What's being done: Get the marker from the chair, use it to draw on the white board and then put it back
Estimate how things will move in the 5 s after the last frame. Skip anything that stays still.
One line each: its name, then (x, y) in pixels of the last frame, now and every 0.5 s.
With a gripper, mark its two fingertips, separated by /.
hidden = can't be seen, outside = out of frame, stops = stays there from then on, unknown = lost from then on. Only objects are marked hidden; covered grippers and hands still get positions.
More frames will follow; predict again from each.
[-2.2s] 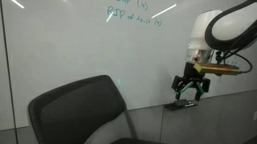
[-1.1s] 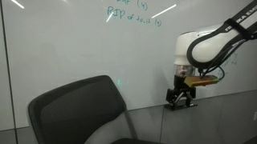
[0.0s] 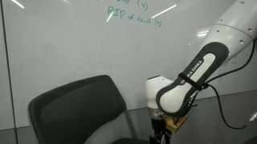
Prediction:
whiteboard marker: hidden hidden hidden hidden hidden hidden (157, 138) (161, 121) (165, 97) (171, 88) (168, 85)
gripper: outside outside outside outside outside outside outside (169, 123)/(166, 125) (171, 101)/(169, 103) (175, 90)/(172, 91) (172, 86)/(170, 88)

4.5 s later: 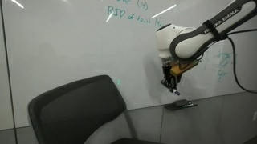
whiteboard marker: (171, 88) (168, 84) (166, 81) (166, 79) (166, 78) (168, 78) (170, 78) (172, 77) (173, 77) (171, 79) (170, 81)
gripper: (175, 90)/(172, 91) (172, 86)/(170, 87) (170, 83)/(168, 84) (170, 81)/(168, 82) (170, 81)/(168, 82) (169, 84)/(167, 85) (176, 82)/(173, 83) (178, 79)/(176, 80) (178, 79)/(176, 80) (176, 81)/(174, 82) (174, 84)/(172, 85)

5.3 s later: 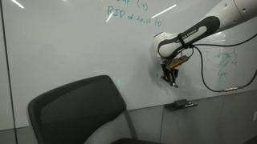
whiteboard marker: (169, 82) (169, 88) (165, 90) (160, 88) (157, 86) (157, 86) (159, 87) (163, 87) (167, 87) (170, 85) (172, 82)
gripper: (175, 84)/(172, 85) (175, 89)/(173, 91) (169, 91)/(167, 93) (164, 89)/(162, 91) (162, 86)/(160, 88) (161, 86)/(159, 87) (163, 87)/(162, 89) (167, 88)/(165, 90) (171, 88)/(169, 90) (175, 86)/(173, 88) (177, 82)/(175, 83)

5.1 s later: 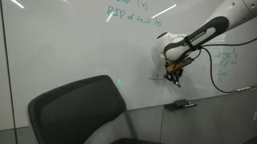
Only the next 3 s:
whiteboard marker: (172, 81) (169, 92) (166, 102) (160, 120) (159, 142) hidden hidden
gripper: (178, 82)/(176, 83) (177, 90)/(174, 91) (173, 106)/(170, 107) (166, 124)/(163, 125) outside outside (171, 122)/(160, 129)

